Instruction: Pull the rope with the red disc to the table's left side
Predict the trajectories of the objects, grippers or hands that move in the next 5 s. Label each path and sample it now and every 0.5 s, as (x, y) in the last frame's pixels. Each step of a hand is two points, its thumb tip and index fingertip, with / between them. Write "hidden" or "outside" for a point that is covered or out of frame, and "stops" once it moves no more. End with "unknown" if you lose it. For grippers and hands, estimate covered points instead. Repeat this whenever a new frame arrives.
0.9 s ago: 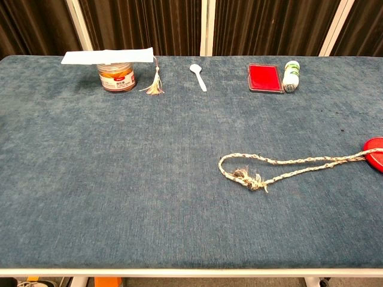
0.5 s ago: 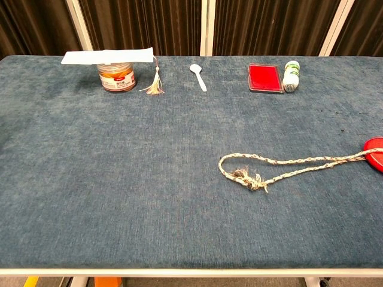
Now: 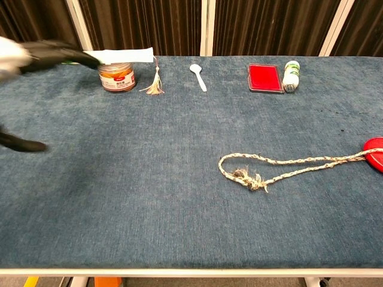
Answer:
red disc: (379, 155) (379, 155) (379, 155) (379, 155) (377, 156) (312, 158) (290, 156) (153, 135) (59, 121) (46, 120) (46, 120)
braided rope loop: (287, 169) (287, 169) (287, 169) (287, 163) (279, 157) (224, 164) (188, 132) (89, 112) (25, 104) (20, 116) (26, 129)
five-fingered robot hand: (47, 148)/(99, 64) (155, 207)/(225, 144) (194, 217)/(259, 166) (192, 197)/(245, 163) (172, 188)/(222, 157) (156, 181)/(200, 151) (120, 122)/(131, 108) outside outside outside outside

